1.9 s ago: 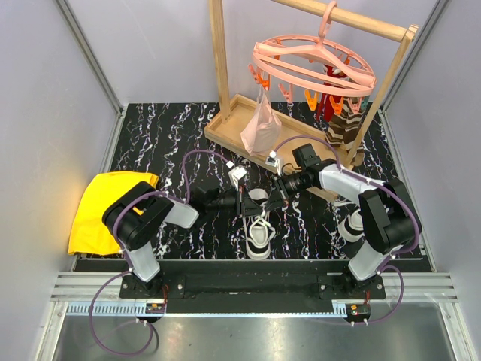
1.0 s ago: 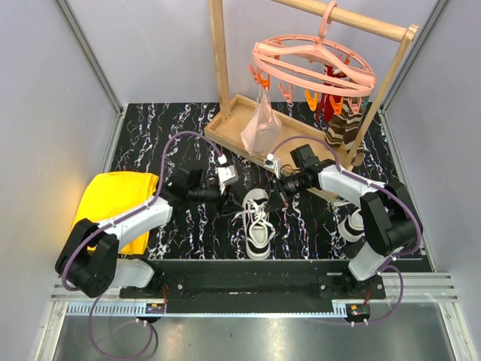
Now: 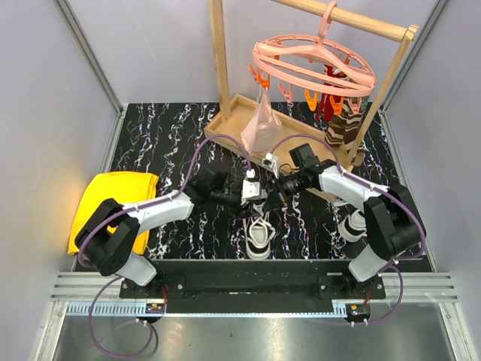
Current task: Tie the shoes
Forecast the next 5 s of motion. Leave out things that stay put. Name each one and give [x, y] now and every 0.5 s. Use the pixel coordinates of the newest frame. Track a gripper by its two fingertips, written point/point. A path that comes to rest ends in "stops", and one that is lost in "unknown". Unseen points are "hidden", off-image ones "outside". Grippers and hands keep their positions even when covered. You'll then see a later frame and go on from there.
left gripper: [243, 216]/[259, 213] [249, 213]/[261, 211] [244, 214]/[257, 211] [230, 213]/[246, 207] [221, 210]/[232, 204] [233, 217]/[251, 213] [234, 216]/[252, 212] [233, 216]/[248, 213] [229, 219]/[245, 215] [224, 217]/[241, 213] [222, 217]/[238, 213]
right gripper: [264, 208]/[266, 211] [264, 208]/[266, 211] [264, 208]/[266, 211] [264, 208]/[266, 211] [264, 208]/[266, 211] [264, 208]/[266, 211] [265, 208]/[267, 210] [271, 203]/[273, 206] [277, 206]/[279, 208] [282, 207]/[285, 209] [287, 207]/[290, 209]

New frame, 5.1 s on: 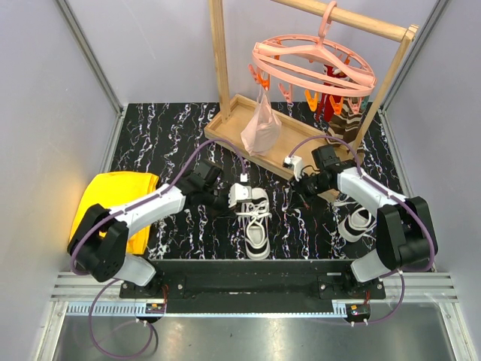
left gripper: [222, 217]/[238, 214] [223, 215]/[239, 213] [222, 217]/[240, 210] [220, 216]/[238, 210] [215, 213]/[231, 208] [214, 213]/[230, 208] [232, 229]/[249, 225] [234, 222]/[248, 218] [231, 219]/[244, 216] [224, 221]/[237, 217] [225, 224]/[235, 220]
right gripper: [288, 207]/[291, 209] [282, 208]/[296, 208] [273, 210]/[290, 210] [267, 204]/[282, 215] [257, 215]/[264, 217] [251, 215]/[259, 217] [274, 200]/[286, 200] [275, 203]/[286, 203] [275, 204]/[285, 203] [273, 203]/[283, 203] [266, 208]/[273, 209]

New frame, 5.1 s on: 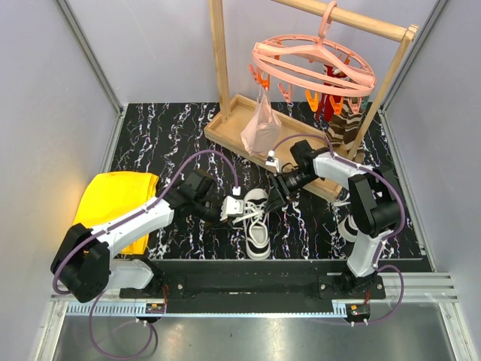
left gripper: [225, 225]/[235, 220] [225, 225]/[235, 220] [222, 223]/[234, 218] [215, 213]/[230, 208] [236, 204]/[248, 200] [248, 208]/[257, 206] [242, 209]/[251, 208] [239, 209]/[248, 209] [238, 210]/[247, 210] [238, 212]/[247, 212] [231, 214]/[244, 212]
right gripper: [265, 209]/[272, 210] [262, 208]/[268, 209] [263, 210]/[267, 211] [265, 208]/[268, 209] [266, 209]/[269, 210] [268, 211]/[271, 211] [277, 211]/[280, 212] [281, 212]/[284, 212] [284, 213]/[287, 213] [285, 215]/[288, 215] [282, 212]/[290, 211]

